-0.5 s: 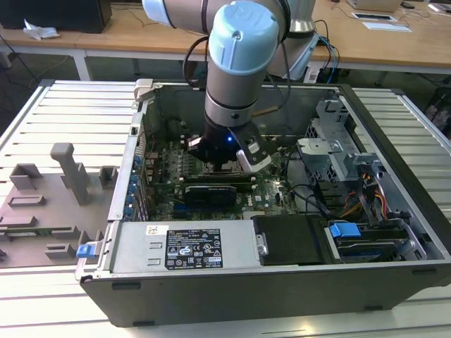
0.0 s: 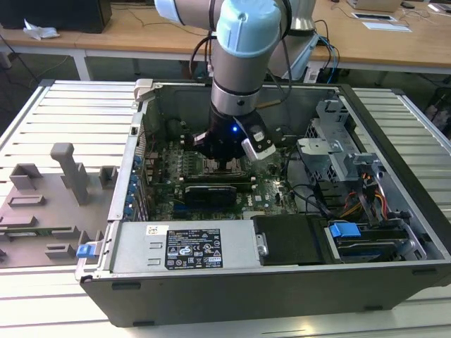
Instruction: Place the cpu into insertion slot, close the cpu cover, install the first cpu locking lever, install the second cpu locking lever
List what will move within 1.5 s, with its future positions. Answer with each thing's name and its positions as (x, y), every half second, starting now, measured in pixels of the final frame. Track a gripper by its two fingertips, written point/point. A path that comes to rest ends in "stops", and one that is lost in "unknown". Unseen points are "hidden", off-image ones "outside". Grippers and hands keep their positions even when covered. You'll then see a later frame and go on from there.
gripper: (222, 168)/(221, 168) (222, 166)/(222, 166) (223, 156)/(223, 156) (224, 145)/(224, 145)

